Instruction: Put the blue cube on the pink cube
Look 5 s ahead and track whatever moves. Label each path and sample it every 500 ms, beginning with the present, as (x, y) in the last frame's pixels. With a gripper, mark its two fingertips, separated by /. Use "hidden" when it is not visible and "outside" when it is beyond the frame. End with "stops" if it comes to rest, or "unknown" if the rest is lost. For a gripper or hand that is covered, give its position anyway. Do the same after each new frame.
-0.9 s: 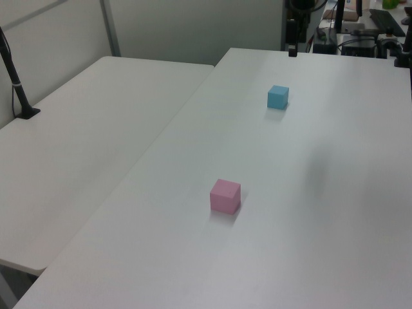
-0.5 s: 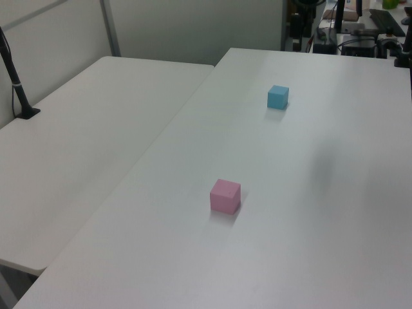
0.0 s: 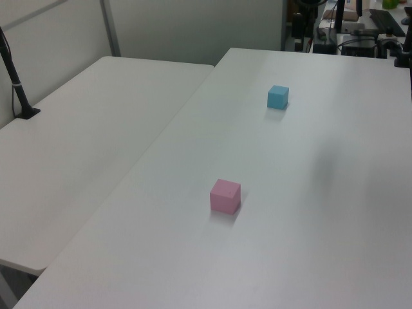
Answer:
blue cube: (278, 97) (278, 97) (278, 97) (278, 97) (278, 97) (275, 98) (257, 98) (239, 125) (233, 157) (230, 173) (228, 178)
gripper: (309, 38)/(299, 51) (308, 41)/(299, 54) (295, 54)/(284, 66) (298, 67)/(290, 78) (291, 84)/(283, 96) (284, 93)/(275, 104) (262, 94)/(255, 102) (240, 122)/(233, 133) (238, 151)/(230, 164) (232, 170)/(223, 183) (234, 166)/(219, 185)

